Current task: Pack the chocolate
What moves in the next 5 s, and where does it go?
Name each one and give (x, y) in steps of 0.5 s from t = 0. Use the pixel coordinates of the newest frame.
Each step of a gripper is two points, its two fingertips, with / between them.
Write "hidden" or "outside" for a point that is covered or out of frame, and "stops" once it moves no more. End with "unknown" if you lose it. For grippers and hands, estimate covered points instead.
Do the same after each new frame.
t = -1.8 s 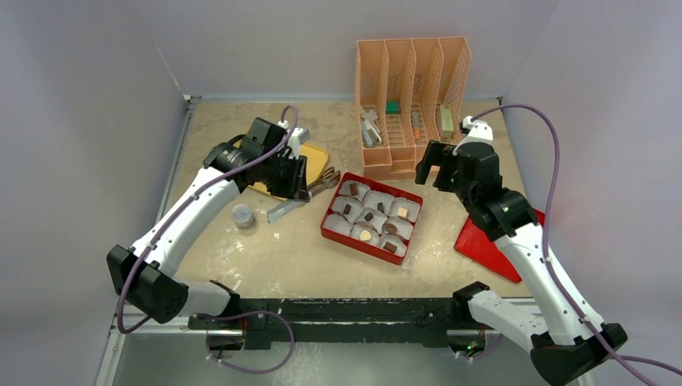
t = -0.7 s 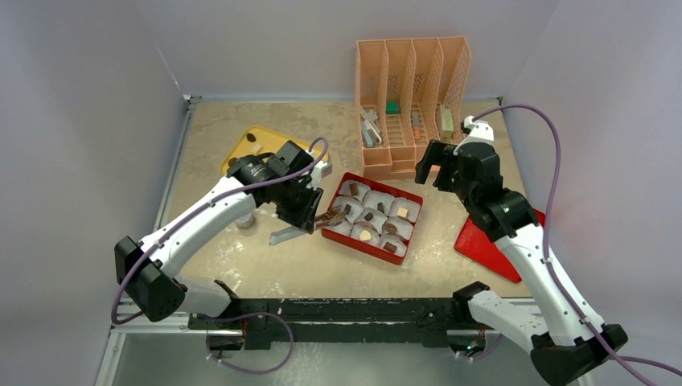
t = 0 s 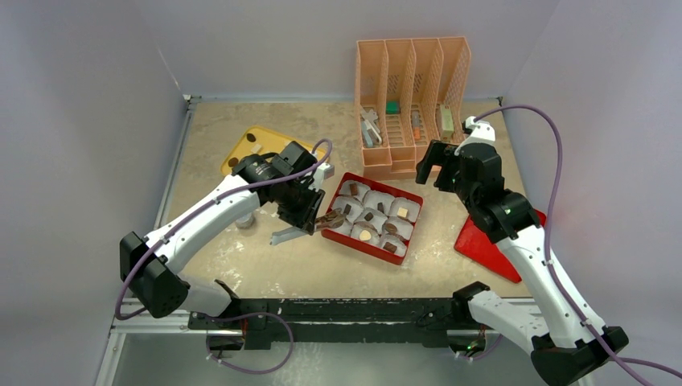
metal tongs: (307, 227) (307, 227) (307, 227) (304, 217) (295, 203) (290, 226) (287, 244) (284, 250) (283, 253) (288, 243) (289, 241)
robot's left gripper: (305, 229)/(313, 232) (305, 228)/(312, 232) (304, 228)/(313, 232) (305, 221)/(314, 225) (292, 205)/(302, 206) (285, 230)/(295, 231) (283, 247)/(294, 248) (282, 250)/(294, 252) (278, 252)/(289, 250) (284, 248)/(297, 240) (276, 229)/(294, 216)

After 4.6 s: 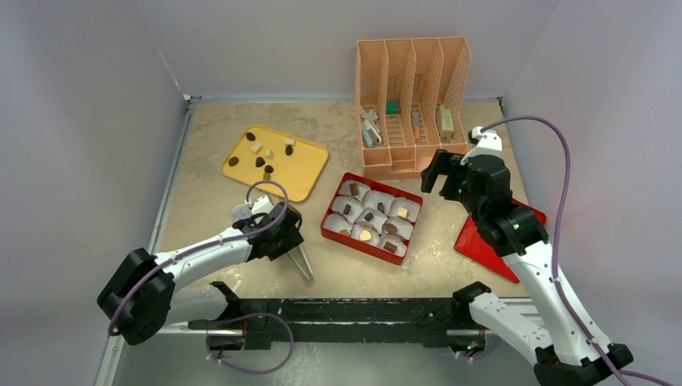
flat red lid: (501, 236) (501, 236) (501, 236) (501, 236) (501, 236) (500, 235) (497, 233) (478, 190) (447, 177) (409, 178) (389, 184)
robot's left gripper: (283, 248)/(298, 239) (273, 212)/(293, 201) (254, 186)/(285, 182) (239, 193)/(270, 192) (236, 191)/(267, 189) (237, 191)/(267, 190) (239, 190)/(270, 189) (279, 181)/(302, 197) (309, 162)/(320, 185) (345, 132)/(350, 162) (366, 140)/(362, 168)
robot's right gripper: (424, 171)/(458, 176) (419, 175)/(450, 185) (441, 195)/(454, 201) (463, 213)/(468, 216) (468, 218)/(473, 222) (468, 214)/(469, 214) (473, 202)/(473, 202) (468, 169)/(468, 169) (422, 155)/(422, 155) (394, 175)/(394, 175) (384, 182)/(385, 182)

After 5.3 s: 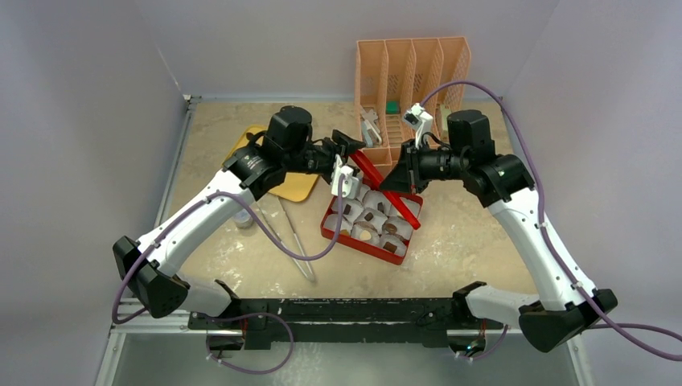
flat red lid: (386, 189) (388, 188) (387, 183) (375, 174) (359, 178) (357, 194) (357, 196) (360, 190) (360, 194) (363, 198) (364, 202)
robot's left gripper: (366, 147)/(361, 169) (356, 160)/(354, 167) (352, 161)/(351, 167) (334, 168)/(335, 173) (312, 180)/(313, 186) (310, 189)/(311, 194) (267, 136)/(293, 161) (267, 149)/(298, 153) (276, 178)/(299, 174) (299, 193)/(319, 191) (310, 200)/(327, 199)
robot's right gripper: (380, 185)/(380, 185) (377, 178)/(377, 178) (375, 176)/(375, 176) (375, 176)/(387, 152) (379, 195)/(389, 164) (382, 195)/(383, 191) (382, 195)/(383, 192) (381, 182)/(383, 183) (378, 186)/(379, 188) (381, 191)/(383, 193) (386, 196)/(387, 199)

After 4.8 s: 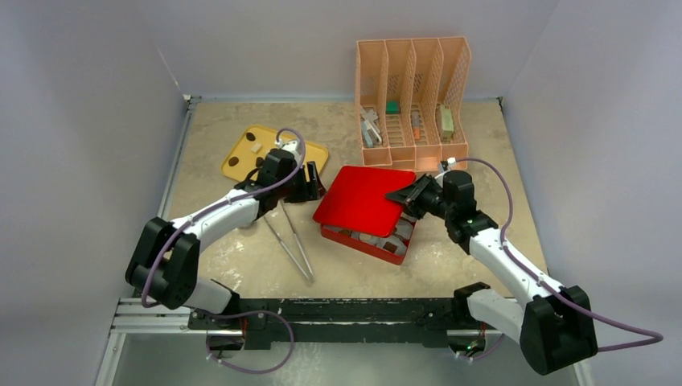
flat red lid: (365, 200) (361, 205) (366, 211) (369, 215) (369, 214) (367, 213) (366, 212) (366, 212) (368, 213) (374, 215) (377, 216)
robot's left gripper: (307, 194)/(325, 192) (315, 202)/(328, 201) (322, 207)/(333, 206) (327, 208)/(338, 208) (327, 206)/(336, 206) (322, 204)/(328, 204) (321, 204)/(327, 204) (321, 203)/(326, 203) (328, 203)/(332, 203) (332, 205)/(338, 205) (336, 209)/(344, 210)
robot's right gripper: (386, 195)/(387, 197) (389, 202)/(393, 208) (400, 209)/(409, 220) (409, 214)/(421, 227) (407, 217)/(419, 227) (403, 211)/(414, 221) (399, 211)/(411, 222) (396, 212)/(407, 221) (403, 213)/(411, 220) (408, 212)/(418, 220) (409, 215)/(424, 227)

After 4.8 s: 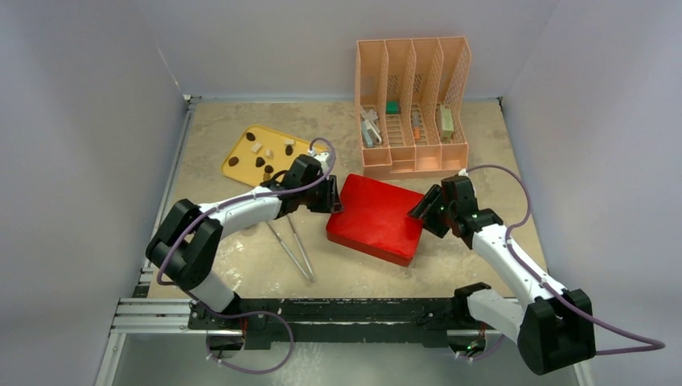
robot's left gripper: (336, 209)/(343, 209) (336, 209)/(343, 210) (336, 209)/(344, 209) (331, 199)/(339, 200) (340, 208)/(342, 208) (340, 208)/(343, 208) (341, 207)/(344, 207) (339, 185)/(343, 184) (344, 176)/(347, 176) (345, 175)/(349, 174) (350, 178)/(352, 178)
robot's right gripper: (409, 213)/(423, 225) (412, 218)/(422, 226) (413, 216)/(427, 227) (426, 192)/(427, 192) (420, 201)/(421, 201) (414, 214)/(414, 214) (402, 245)/(403, 245) (407, 244)/(408, 244) (409, 238)/(409, 239) (410, 255)/(410, 256) (408, 231)/(408, 231)

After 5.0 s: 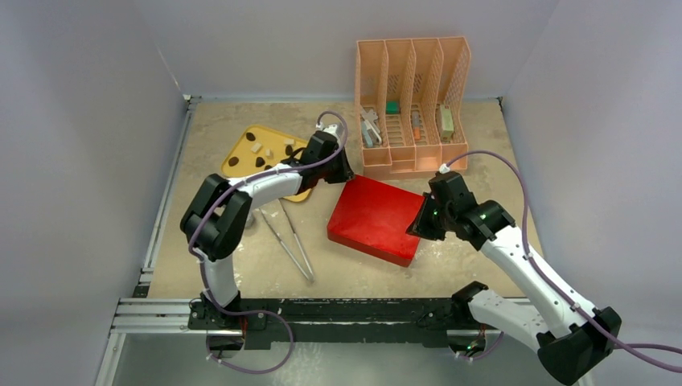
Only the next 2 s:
robot's left gripper: (351, 177)/(353, 177) (337, 167)/(347, 167) (303, 154)/(327, 155) (286, 171)/(313, 172) unknown
robot's right gripper: (408, 231)/(408, 231) (403, 216)/(414, 220) (402, 192)/(431, 202) (406, 182)/(435, 191) unknown

